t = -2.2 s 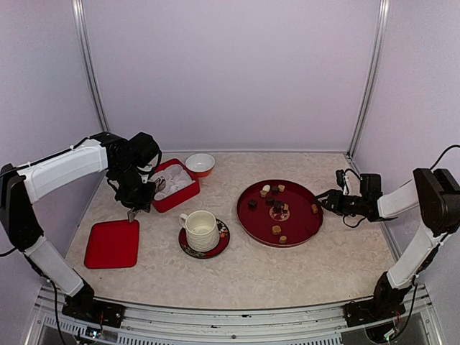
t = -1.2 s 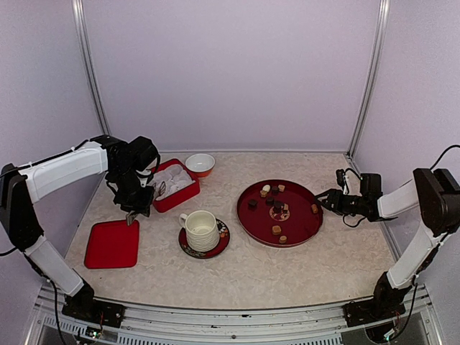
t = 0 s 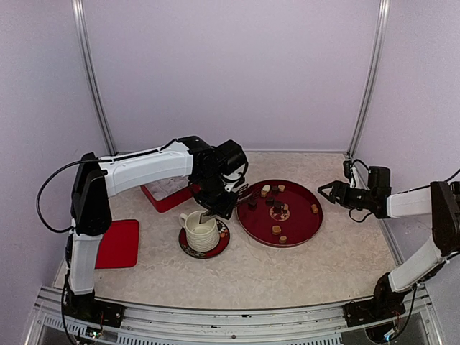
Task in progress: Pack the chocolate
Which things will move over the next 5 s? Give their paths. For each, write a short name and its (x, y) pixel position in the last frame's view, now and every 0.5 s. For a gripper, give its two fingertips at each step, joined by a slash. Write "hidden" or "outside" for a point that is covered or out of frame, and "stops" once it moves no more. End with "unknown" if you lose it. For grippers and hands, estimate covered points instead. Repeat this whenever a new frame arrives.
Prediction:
metal tongs: (230, 203) (236, 211) (237, 212) (240, 214) (239, 210) (239, 211) (238, 211) (237, 211) (230, 191) (184, 178) (163, 176)
dark square chocolate: (252, 204) (252, 204) (252, 204) (252, 204) (252, 204) (252, 203) (252, 202) (254, 199) (248, 180) (200, 164) (176, 161)
robot's left gripper: (219, 213)/(229, 218) (224, 220)/(234, 225) (225, 220)/(235, 226) (229, 225)/(238, 230) (225, 217)/(237, 224) (224, 216)/(236, 222) (226, 220)/(237, 225) (227, 219)/(236, 223) (222, 202)/(230, 205) (181, 188)/(188, 189) (153, 185)/(161, 185)

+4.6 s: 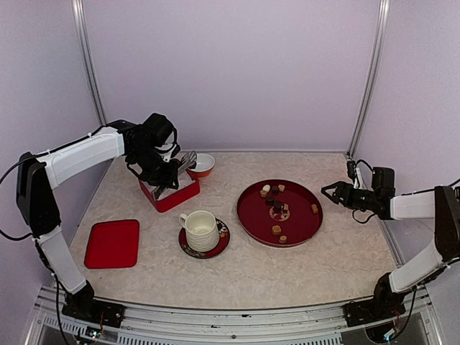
metal tongs: (174, 175) (160, 176) (165, 179) (169, 176) (188, 165) (230, 187) (252, 218) (254, 220) (254, 217) (252, 213) (250, 209)
dark square chocolate: (190, 160) (173, 162) (178, 170) (178, 179) (178, 179) hidden hidden hidden hidden hidden hidden
dark chocolate piece: (278, 206) (278, 206) (278, 206) (278, 206) (278, 206) (278, 206) (278, 206) (278, 205) (277, 201) (276, 197) (273, 193)
robot's left gripper: (170, 187)/(178, 188) (155, 186)/(162, 186) (161, 190)/(169, 190) (161, 191)/(171, 192) (182, 172)/(193, 174) (232, 202)/(242, 208) (239, 228)/(249, 234) (239, 233)/(248, 239) (245, 227)/(254, 232) (242, 221)/(250, 225) (242, 220)/(249, 224)

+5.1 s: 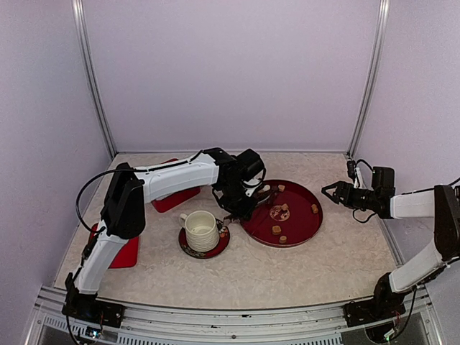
metal tongs: (249, 208) (226, 181) (194, 186) (162, 191) (152, 192) (170, 178) (197, 176) (218, 193) (240, 209) (244, 212) (247, 211)
dark chocolate piece: (272, 193) (250, 166) (214, 170) (177, 174) (168, 184) (169, 186) hidden hidden hidden hidden hidden
robot's left gripper: (242, 217)/(248, 220) (220, 192)/(227, 195) (158, 199)/(165, 198) (148, 203)/(156, 202) (148, 205)/(157, 205) (158, 187)/(168, 187) (208, 191)/(218, 194) (233, 216)/(242, 220) (233, 220)/(242, 224) (233, 224)/(242, 229) (240, 219)/(247, 223)
robot's right gripper: (323, 190)/(333, 195) (323, 189)/(334, 194) (323, 189)/(333, 194) (323, 189)/(333, 194) (323, 190)/(333, 195) (323, 190)/(333, 195) (323, 191)/(333, 195) (321, 195)/(331, 200) (312, 194)/(323, 197) (310, 199)/(320, 201) (310, 199)/(319, 201)

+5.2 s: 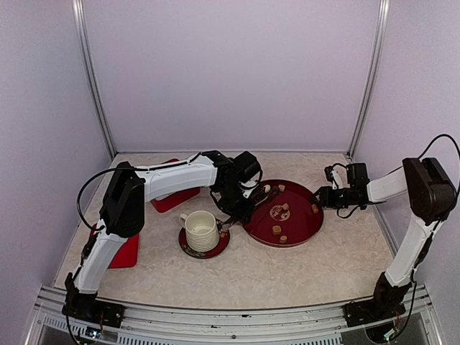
metal tongs: (248, 209) (249, 209) (249, 210) (248, 208) (245, 193) (201, 186) (154, 190) (142, 194) (142, 199) (140, 199) (188, 169)
dark round chocolate: (264, 197) (264, 197) (266, 195) (267, 192) (265, 179) (221, 171) (168, 174) (155, 179) (155, 185) (154, 190) (154, 190)
robot's left gripper: (240, 219)/(248, 223) (238, 219)/(247, 224) (238, 219)/(246, 224) (237, 219)/(243, 223) (237, 205)/(243, 208) (201, 193)/(207, 194) (150, 201)/(156, 201) (139, 205)/(146, 204) (137, 210)/(145, 210) (133, 210)/(143, 211) (171, 181)/(181, 184)

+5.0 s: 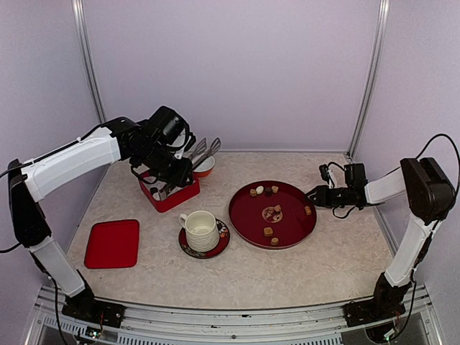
metal tongs: (189, 169) (237, 206) (248, 211) (252, 217) (251, 214) (223, 199) (176, 178) (163, 182) (159, 178) (160, 177) (172, 171)
small brown chocolate: (277, 208) (277, 208) (277, 208) (277, 208) (276, 204) (246, 187) (195, 162) (178, 166) (172, 164) (173, 168) hidden
robot's left gripper: (181, 180)/(192, 183) (227, 214)/(236, 221) (236, 217)/(245, 225) (242, 224)/(248, 231) (242, 224)/(245, 227) (232, 203)/(235, 205) (170, 188)/(173, 189) (154, 190)/(157, 190) (157, 188)/(161, 188) (156, 188)/(163, 188) (161, 178)/(169, 179)
robot's right gripper: (303, 198)/(310, 199) (297, 200)/(303, 201) (304, 187)/(314, 189) (303, 198)/(312, 200) (301, 200)/(309, 202) (298, 200)/(305, 202) stops

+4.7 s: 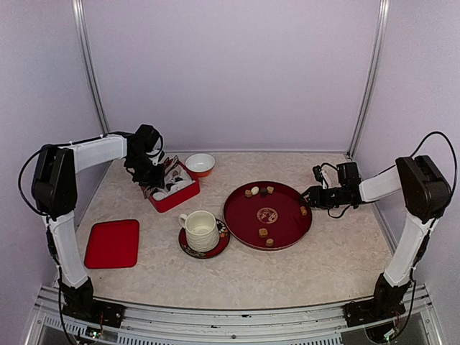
metal tongs: (160, 177) (183, 165) (224, 195) (261, 219) (253, 221) (231, 232) (231, 238) (231, 233) (224, 217) (206, 185) (155, 177)
square caramel chocolate: (263, 233) (263, 233) (263, 232) (262, 231) (262, 231) (262, 231) (262, 230) (260, 225) (252, 208) (232, 170) (168, 160)
robot's left gripper: (156, 187)/(164, 187) (177, 175)/(186, 177) (234, 209)/(242, 217) (250, 225)/(256, 233) (241, 224)/(247, 234) (217, 232)/(225, 243) (215, 241)/(223, 251) (218, 239)/(224, 246) (220, 229)/(226, 235) (200, 195)/(207, 199) (148, 187)/(155, 188)

